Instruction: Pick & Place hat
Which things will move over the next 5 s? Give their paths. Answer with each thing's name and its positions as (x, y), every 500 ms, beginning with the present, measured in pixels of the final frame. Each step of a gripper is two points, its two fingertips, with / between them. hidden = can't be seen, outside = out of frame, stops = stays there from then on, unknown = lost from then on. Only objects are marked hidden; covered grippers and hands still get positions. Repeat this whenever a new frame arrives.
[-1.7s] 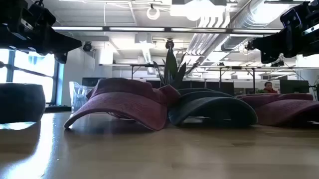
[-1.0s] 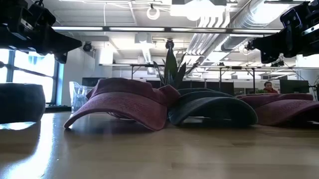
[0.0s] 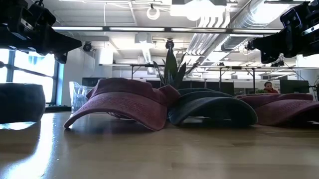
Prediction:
maroon baseball cap: (126, 101) (126, 101) (126, 101) (126, 101) (125, 102) (123, 102) (123, 101) (123, 100) (121, 96) (114, 84) (96, 85)
robot's left gripper: (81, 45)/(81, 45) (85, 31)/(85, 31) (79, 0)/(79, 0) (105, 22)/(105, 22) (107, 78)/(118, 67) (112, 92)/(129, 86) (115, 96)/(129, 95) (121, 112)/(125, 111) (125, 50)/(125, 50) (126, 31)/(126, 31) (83, 60)/(83, 60)

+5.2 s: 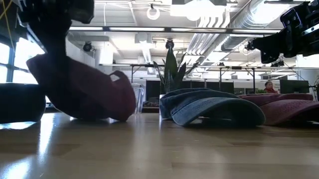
maroon baseball cap: (86, 88) (67, 92) (82, 92) (96, 92) (112, 92) (136, 79) (145, 37) (143, 38) (147, 34) (158, 26) (156, 25)
robot's left gripper: (63, 70)/(64, 70) (22, 47)/(37, 35) (42, 55)/(61, 52) (51, 88)/(70, 86) (123, 68)/(124, 67) (120, 63)/(120, 63) (118, 40)/(118, 40) (126, 16)/(126, 16) (130, 12)/(130, 12) outside outside
robot's right gripper: (252, 44)/(251, 44) (252, 44)/(251, 44) (252, 43)/(251, 43) (252, 41)/(251, 42) (252, 31)/(251, 32) (245, 28)/(245, 28) outside outside outside (157, 31)/(157, 31) (146, 24)/(146, 24)

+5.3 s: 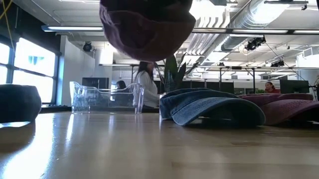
maroon baseball cap: (147, 28) (144, 24) (146, 26) (149, 30) (130, 70) (113, 92) (107, 95) (109, 93) (109, 93) (109, 89) (107, 84)
robot's left gripper: outside outside outside outside (118, 36)/(119, 36) (90, 62)/(97, 61) (76, 42)/(88, 36) (49, 39)/(56, 32) (26, 39)/(29, 30) (32, 39)/(35, 30) (29, 39)/(32, 30)
robot's right gripper: (145, 12)/(145, 12) outside outside (173, 2)/(174, 4) (159, 35)/(160, 36) (147, 63)/(149, 66) (156, 27)/(160, 40) outside/(111, 12) (67, 44)/(72, 55) (85, 23)/(85, 23) (102, 48)/(102, 48)

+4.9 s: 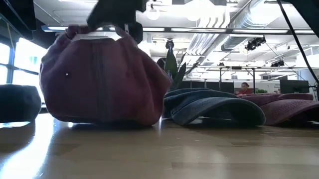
maroon baseball cap: (104, 80) (119, 101) (118, 106) (116, 107) (116, 108) (127, 109) (134, 107) (142, 105) (137, 103) (132, 106) (130, 108)
blue denim baseball cap: (211, 107) (211, 107) (211, 107) (211, 107) (212, 108) (215, 108) (221, 108) (227, 108) stops
robot's left gripper: (31, 39)/(34, 30) (38, 28)/(40, 13) (56, 30)/(61, 15) (70, 74)/(76, 63) (70, 105)/(78, 101) (73, 85)/(80, 77) (92, 105)/(97, 103) (89, 97)/(92, 95) (86, 79)/(88, 77) (67, 81)/(71, 77) (90, 60)/(100, 45)
robot's right gripper: (92, 27)/(92, 27) (130, 98)/(131, 98) (138, 78)/(146, 83) (135, 105)/(140, 106) (137, 108)/(137, 108) (164, 86)/(164, 86) (149, 111)/(149, 111) (169, 98)/(169, 98) (139, 85)/(141, 87) (134, 119)/(134, 119) (139, 79)/(139, 79)

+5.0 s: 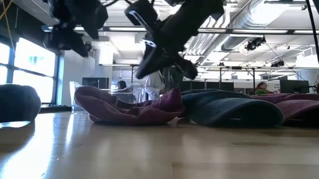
maroon baseball cap: (130, 108) (138, 110) (144, 109) (142, 104) (136, 77) (132, 60) (132, 58) (128, 56) (124, 56) (118, 54) (116, 53)
robot's left gripper: (90, 60)/(100, 45) (104, 91)/(111, 88) (84, 48)/(86, 43) (46, 56)/(46, 51) (58, 23)/(55, 13) (99, 0)/outside (109, 26)/(100, 17) (96, 11)/(90, 6) (119, 11)/outside (109, 15)/(103, 10) (104, 14)/(103, 13)
robot's right gripper: (139, 79)/(139, 79) (171, 100)/(171, 100) (156, 76)/(157, 79) (148, 121)/(147, 117) (138, 48)/(139, 49) (129, 6)/(129, 8) outside/(125, 0) outside outside outside/(125, 1) outside

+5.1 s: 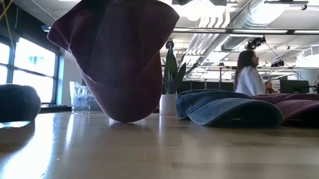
maroon baseball cap: (116, 53) (115, 53) (106, 60) (104, 59) (121, 56) (133, 74) (143, 98) (148, 107) (150, 107) (152, 102) (141, 92)
robot's left gripper: (105, 14)/(103, 13) (106, 13)/(105, 12) (111, 0)/outside (109, 1)/(108, 0) (111, 1)/outside (120, 13)/outside (105, 62)/(102, 45) (114, 97)/(125, 89) (125, 114)/(130, 108) (130, 59)/(130, 58) (123, 38)/(123, 38)
robot's right gripper: outside (191, 40)/(174, 46) outside/(166, 13) (151, 0)/(149, 17) outside/(142, 4) outside/(144, 2) (160, 67)/(159, 76) (172, 73)/(168, 87) (178, 68)/(176, 77) (175, 47)/(173, 58) (158, 7)/(151, 33)

